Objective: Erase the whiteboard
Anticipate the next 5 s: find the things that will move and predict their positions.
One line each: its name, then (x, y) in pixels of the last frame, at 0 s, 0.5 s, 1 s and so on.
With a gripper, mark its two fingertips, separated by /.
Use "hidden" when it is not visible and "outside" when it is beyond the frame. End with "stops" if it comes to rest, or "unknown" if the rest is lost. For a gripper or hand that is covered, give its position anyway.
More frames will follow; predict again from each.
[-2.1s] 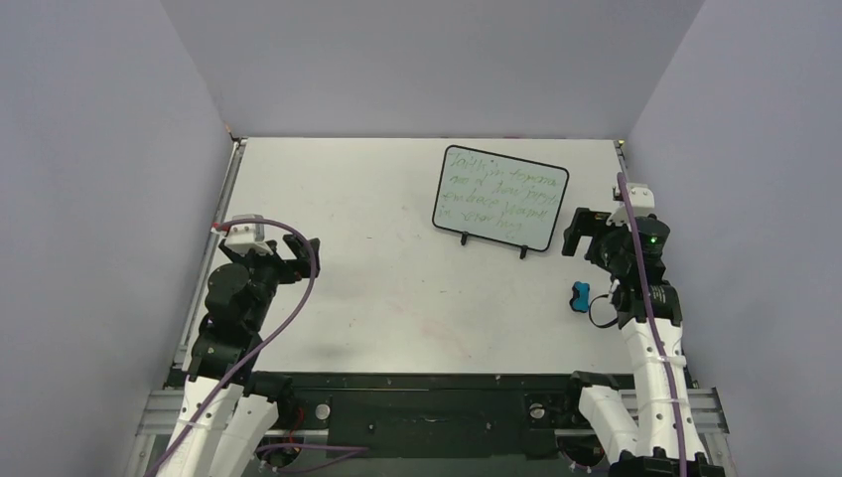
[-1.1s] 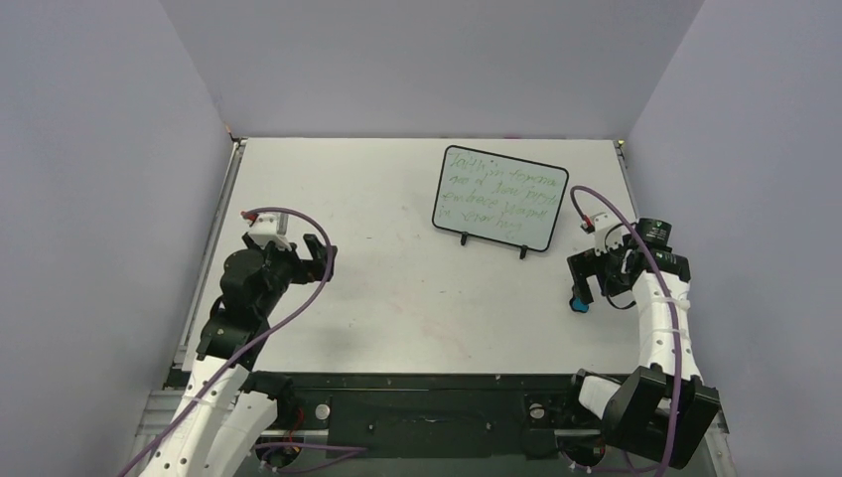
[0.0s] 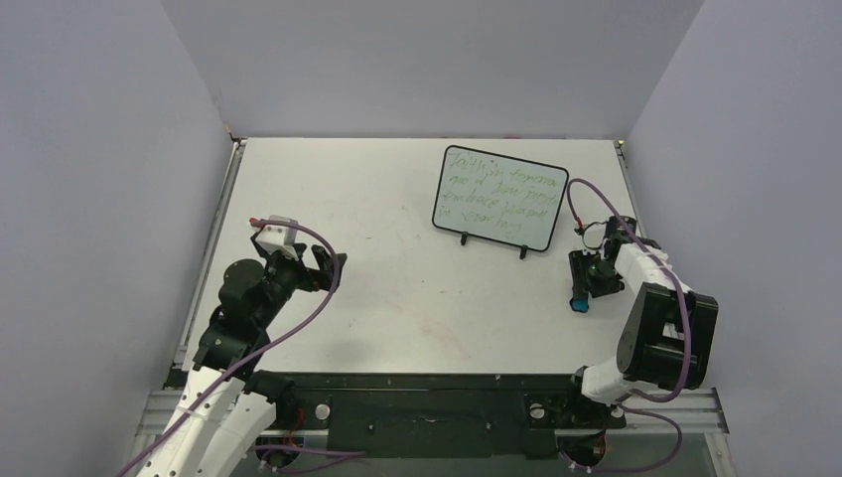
black-framed whiteboard: (500, 198) (500, 198) (500, 198) (500, 198) (501, 197) (508, 193) (508, 195) (507, 184) (495, 157) (489, 169) (486, 256)
blue eraser: (579, 296) (573, 292) (565, 285) (549, 270) (545, 273) (545, 273) (545, 273) (545, 274) (548, 273) (556, 267) (534, 286)
wire stand with black feet: (499, 223) (499, 223) (499, 223) (499, 223) (500, 222) (508, 218) (508, 219) (510, 212) (507, 206) stops
robot's left gripper: (308, 246)/(345, 254) (309, 246)/(346, 255) (337, 241)/(365, 247) (401, 200)/(421, 195) (439, 192)/(445, 192) (455, 195)/(456, 196) (458, 200)/(459, 200) (466, 203)/(466, 203) (459, 173)/(459, 173) (448, 186)/(448, 186) (441, 286)/(441, 286)
robot's right gripper: (575, 298)/(588, 297) (576, 297)/(581, 297) (557, 285)/(561, 284) (545, 274)/(549, 271) (542, 277)/(546, 274) (542, 278)/(545, 275) (542, 278)/(545, 275) (542, 279)/(545, 276) (543, 280)/(546, 277) (558, 263)/(562, 259) (534, 295)/(536, 291)

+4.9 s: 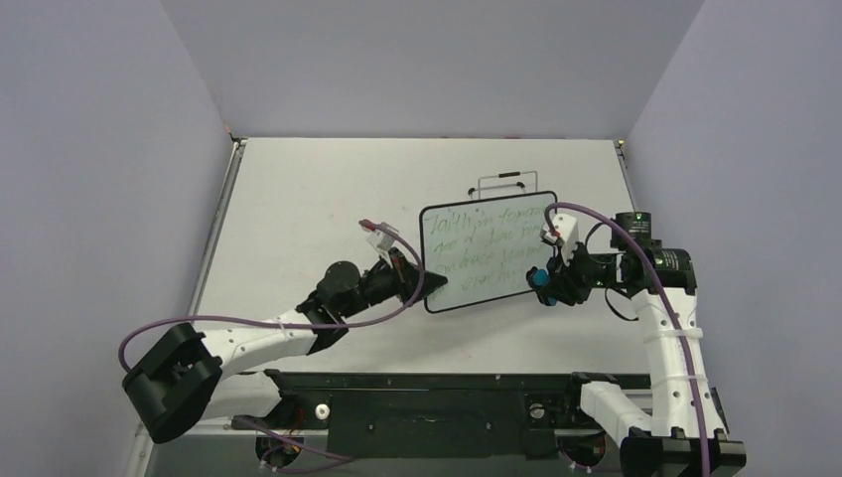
black-framed whiteboard: (489, 252) (476, 272) (480, 276) (476, 277) (477, 280) (480, 282) (483, 282) (488, 282) stops
blue eraser: (541, 285) (507, 288) (489, 275) (482, 270) (474, 264) (467, 263) (454, 263) (439, 260) hidden hidden hidden
robot's left gripper: (446, 276)/(446, 276) (443, 299)/(443, 299) (446, 301)/(446, 301) (445, 306)/(445, 306) (446, 308)/(446, 308) (449, 309)/(449, 309) (451, 307)/(451, 307) stops
robot's right gripper: (539, 291)/(541, 286) (505, 296)/(507, 291) (489, 282)/(491, 276) (483, 277)/(484, 271) (471, 270)/(473, 265) (478, 264)/(480, 260) (449, 271)/(451, 266) (441, 260)/(444, 255) (442, 271)/(444, 266) (449, 255)/(452, 250) (444, 256)/(447, 251)

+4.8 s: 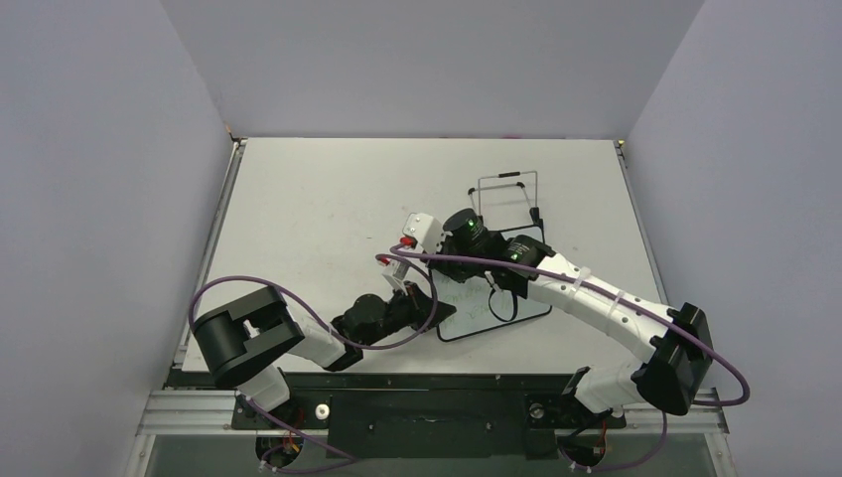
robot's right gripper: (442, 265)/(444, 260) (447, 255)/(450, 250) (445, 263)/(448, 258) (449, 275)/(451, 270) (456, 260)/(459, 255) (456, 263)/(459, 258) (451, 264)/(453, 259) (454, 264)/(456, 259) (455, 264)/(458, 259) stops

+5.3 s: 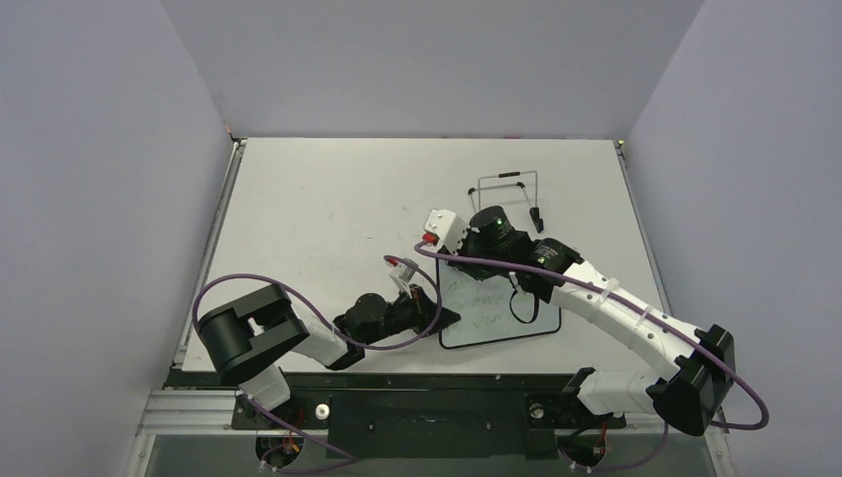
robot's right gripper: (458, 260)/(460, 255) (453, 263)/(456, 258) (453, 262)/(456, 257) (457, 256)/(460, 251) (465, 289)/(466, 283) (460, 292)/(461, 286) (465, 278)/(466, 273) (463, 284)/(464, 278) (461, 285)/(462, 279) (461, 288)/(462, 283) (472, 268)/(474, 263)

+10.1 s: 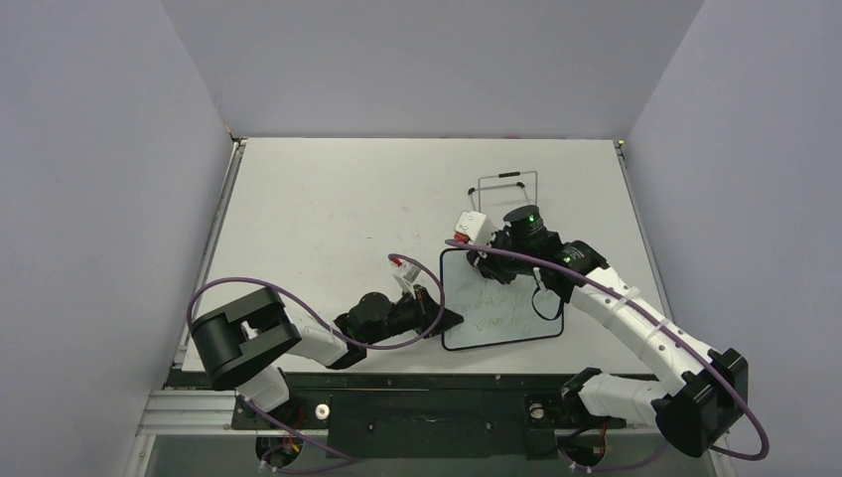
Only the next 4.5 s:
robot's right gripper: (482, 268)/(484, 263) (483, 263)/(486, 259) (479, 264)/(481, 260) (488, 265)/(491, 261) (480, 273)/(483, 268) (479, 276)/(481, 271) (490, 267)/(492, 262) (497, 256)/(500, 252) (484, 276)/(486, 271) (496, 262)/(499, 258)

